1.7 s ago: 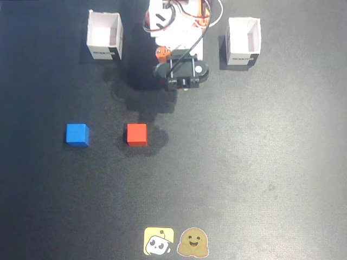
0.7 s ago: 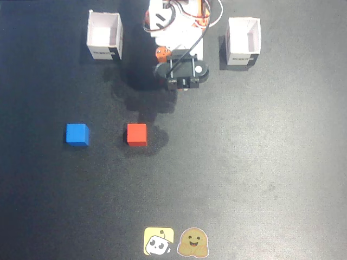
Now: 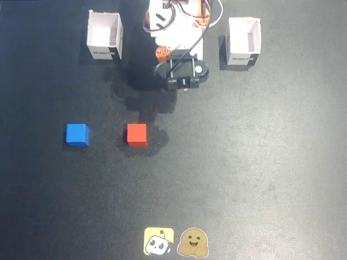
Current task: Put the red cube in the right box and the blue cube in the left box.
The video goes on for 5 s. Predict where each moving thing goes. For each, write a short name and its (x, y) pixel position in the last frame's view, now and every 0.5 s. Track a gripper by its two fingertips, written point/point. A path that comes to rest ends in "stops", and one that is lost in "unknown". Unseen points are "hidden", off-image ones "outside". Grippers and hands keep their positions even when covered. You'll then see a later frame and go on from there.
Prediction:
red cube: (137, 135) (137, 135) (137, 135) (137, 135) (137, 135) (137, 135) (137, 134) (137, 134) (136, 133) (132, 124) (110, 100)
gripper: (182, 89)/(182, 89) (182, 89)/(182, 89) (179, 94)/(179, 94) (163, 119)/(163, 119) (152, 144)/(136, 145) (150, 144)/(125, 145) (148, 146)/(123, 147) (151, 137)/(128, 139) (148, 135)/(130, 136) (147, 126)/(131, 126) (107, 103)/(91, 98)

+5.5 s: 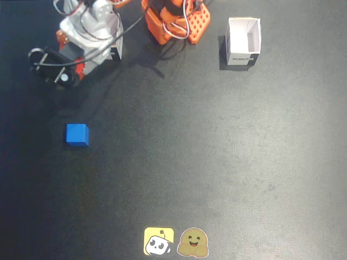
red cube: (77, 66) (85, 45) (88, 23) (94, 23) (102, 35) (103, 37) (103, 40) (103, 42) hidden hidden hidden
gripper: (83, 74)/(69, 64) (92, 53)/(81, 41) (94, 32)/(86, 18) (98, 31)/(94, 17) (100, 32)/(94, 16) (89, 43)/(89, 43) (118, 75)/(118, 75) (130, 86)/(130, 86) (101, 107)/(101, 107) (86, 125)/(73, 121) (82, 131)/(55, 126)

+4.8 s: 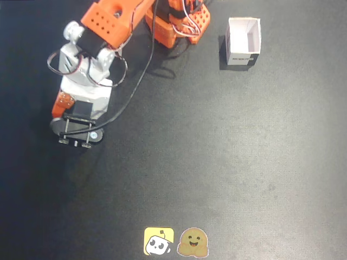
blue cube: (78, 135) hidden (78, 135) (79, 135) (80, 135) (105, 126) (136, 114) (168, 102) (208, 87) (238, 65) (247, 47)
gripper: (83, 128)/(60, 123) (85, 137)/(57, 133) (87, 143)/(60, 139) (91, 146)/(65, 142) (89, 145)/(71, 142) (91, 135)/(74, 133) (106, 119)/(88, 116) (174, 111)/(156, 114) (224, 95)/(209, 103) (246, 67)/(234, 78) (254, 43)/(244, 55)

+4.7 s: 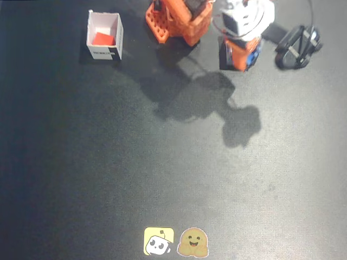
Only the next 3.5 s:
blue cube: (247, 54) (246, 43) (245, 31) (245, 37) (245, 41) stops
gripper: (254, 55)/(243, 67) (255, 34)/(245, 47) (253, 27)/(245, 41) (259, 27)/(250, 42) (257, 28)/(254, 34) (242, 56)/(242, 56) (206, 87)/(206, 87) (184, 88)/(184, 88)

